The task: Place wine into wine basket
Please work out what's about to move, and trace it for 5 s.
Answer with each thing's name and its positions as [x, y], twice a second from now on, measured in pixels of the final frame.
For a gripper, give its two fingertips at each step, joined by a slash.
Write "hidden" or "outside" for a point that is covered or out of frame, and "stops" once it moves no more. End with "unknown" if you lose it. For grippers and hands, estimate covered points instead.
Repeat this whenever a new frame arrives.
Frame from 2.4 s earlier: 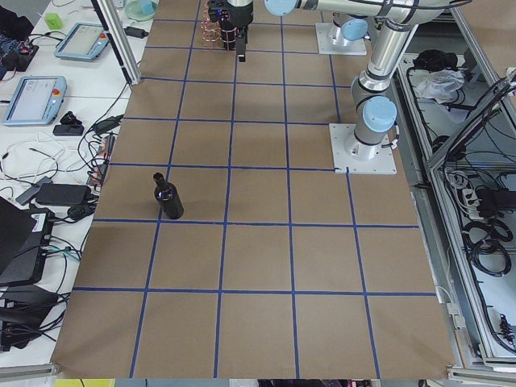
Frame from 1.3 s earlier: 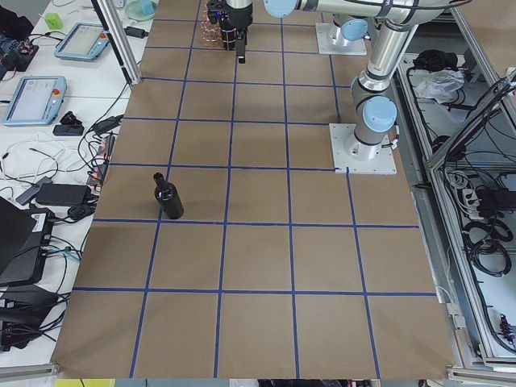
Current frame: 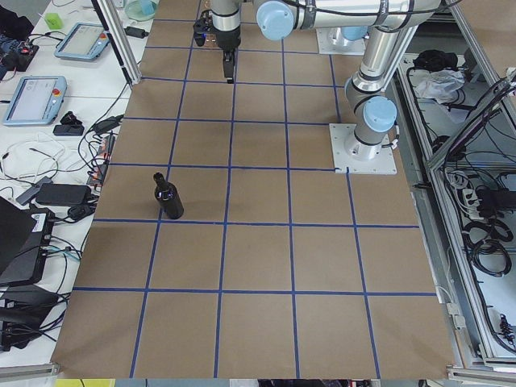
dark wine bottle: [169, 198] [169, 198] [169, 198] [169, 198] [169, 198] [169, 198] [169, 198] [169, 197] [170, 195] [175, 181] [187, 148]
robot's left gripper: [224, 97]/[226, 78] [200, 132]/[203, 111] [185, 166]/[187, 143] [173, 186]/[174, 163] [165, 193]/[167, 169] [162, 194]/[163, 171] [162, 192]/[164, 176] [163, 190]/[164, 179] [163, 189]/[164, 180] [166, 173]/[167, 165] [179, 134]/[180, 126]

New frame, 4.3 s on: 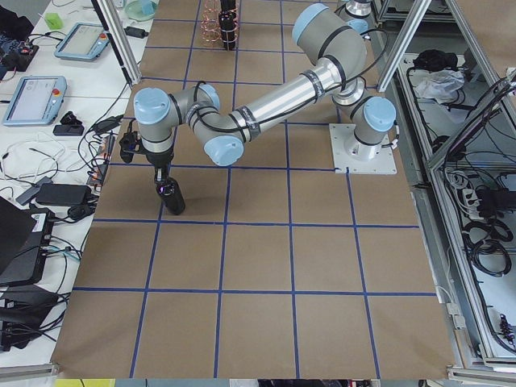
dark wine bottle: [170, 193] [183, 160] [196, 127] [220, 105] [237, 93] [243, 96] stops
robot's left gripper: [165, 183]/[165, 175] [171, 148]/[172, 140] [192, 110]/[193, 103] [218, 81]/[219, 75] [238, 77]/[239, 71] [242, 83]/[243, 77] [243, 81]/[245, 75] [243, 82]/[244, 76] [243, 82]/[245, 72] [236, 72]/[237, 56] [229, 90]/[227, 71]

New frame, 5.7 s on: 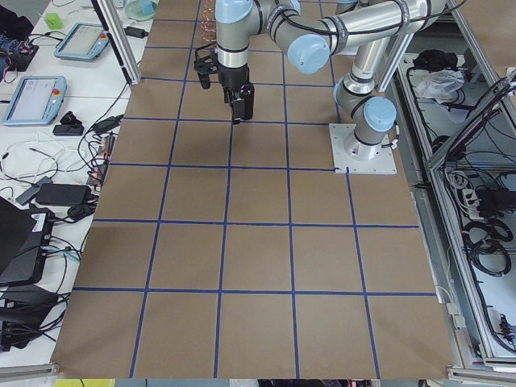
dark wine bottle: [246, 97] [246, 97] [246, 97] [246, 97] [246, 97] [246, 97] [246, 97] [246, 93] [246, 83] [247, 73] hidden
robot's left gripper: [236, 123]/[228, 103] [238, 128]/[230, 108] [236, 122]/[228, 103] [237, 123]/[230, 103] [238, 123]/[231, 104] [239, 123]/[232, 103] [239, 121]/[232, 101] [239, 119]/[232, 100] [240, 118]/[233, 99] [239, 112]/[234, 94] [238, 94]/[234, 76]
robot's right gripper: [239, 43]/[245, 32] [242, 64]/[250, 55] [242, 75]/[251, 66] [243, 84]/[250, 74] [245, 85]/[249, 75] [245, 84]/[247, 75] [245, 84]/[247, 77] [246, 83]/[247, 79] [249, 80]/[250, 75] [249, 65]/[250, 61] [246, 17]/[248, 13]

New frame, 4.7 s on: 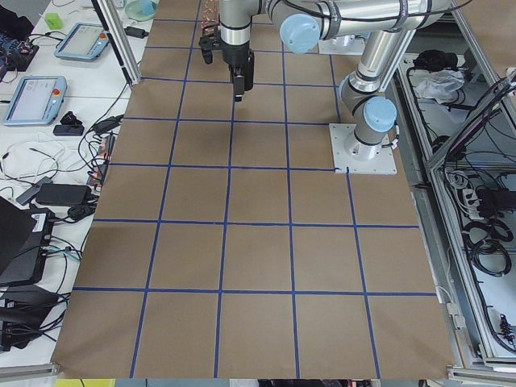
robot's left gripper: [238, 102]/[234, 84] [237, 85]/[235, 68] [240, 72]/[239, 55] [244, 72]/[243, 55] [244, 72]/[244, 55] [245, 68]/[246, 51] stops
robot's right gripper: [246, 48]/[247, 44] outside outside outside outside outside outside outside stops

